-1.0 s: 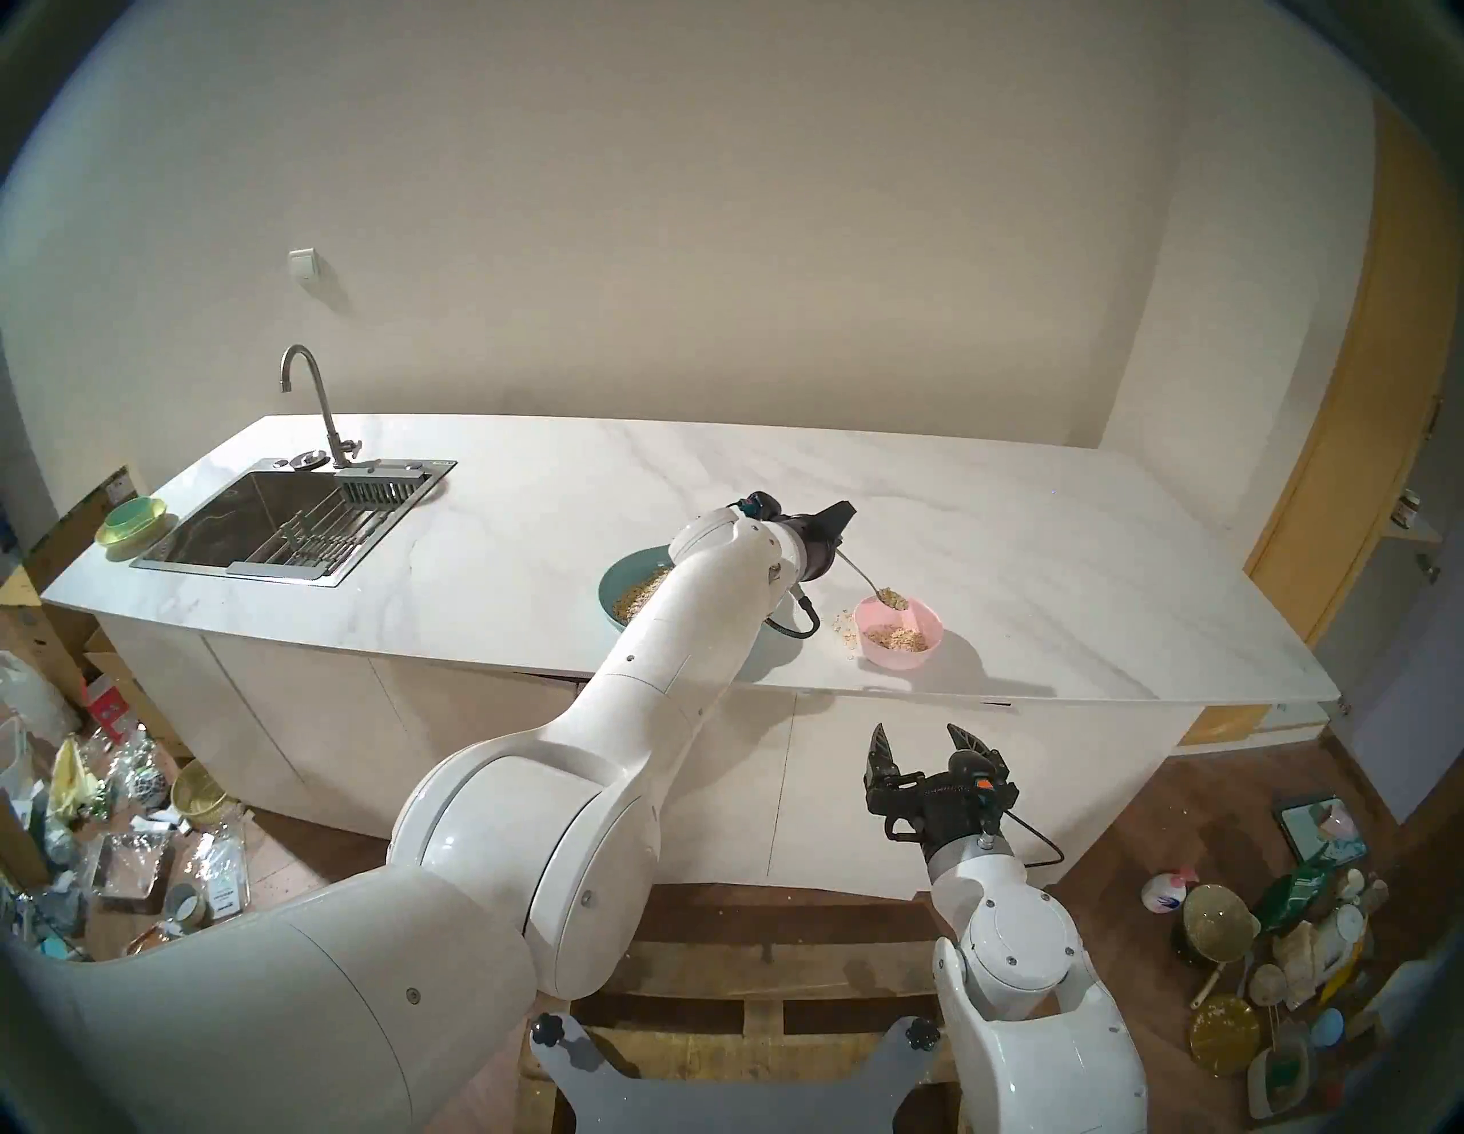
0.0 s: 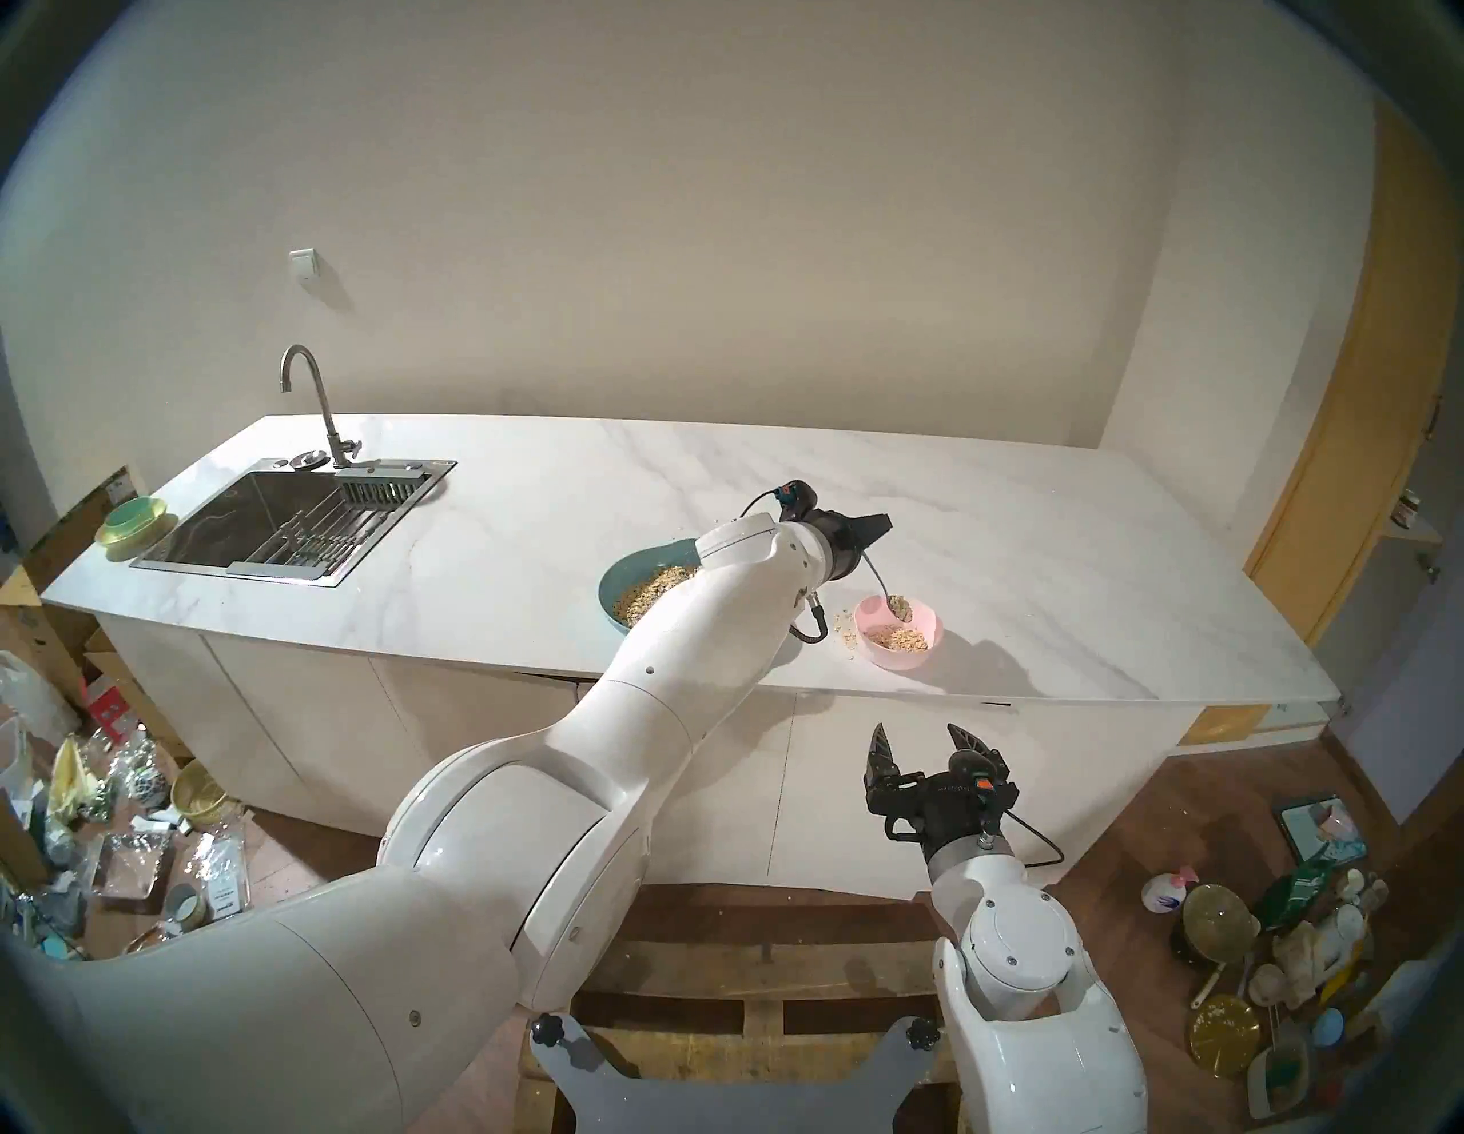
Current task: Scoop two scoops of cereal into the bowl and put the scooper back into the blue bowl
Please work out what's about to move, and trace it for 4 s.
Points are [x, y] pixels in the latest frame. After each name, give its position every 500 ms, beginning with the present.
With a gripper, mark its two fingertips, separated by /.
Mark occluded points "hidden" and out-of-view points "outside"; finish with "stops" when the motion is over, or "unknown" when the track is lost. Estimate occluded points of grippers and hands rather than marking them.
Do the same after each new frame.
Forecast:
metal spoon: [885, 588] [874, 581] [874, 565] [883, 563] [789, 567] [669, 573] [651, 584] [659, 598] [663, 606]
robot's left gripper: [862, 531]/[865, 531] [856, 519]/[858, 518] [860, 495]/[863, 495] [862, 495]/[864, 494] [747, 470]/[749, 468] [607, 500]/[608, 498] [585, 533]/[587, 532] [551, 555]/[590, 516] [583, 498]/[649, 498]

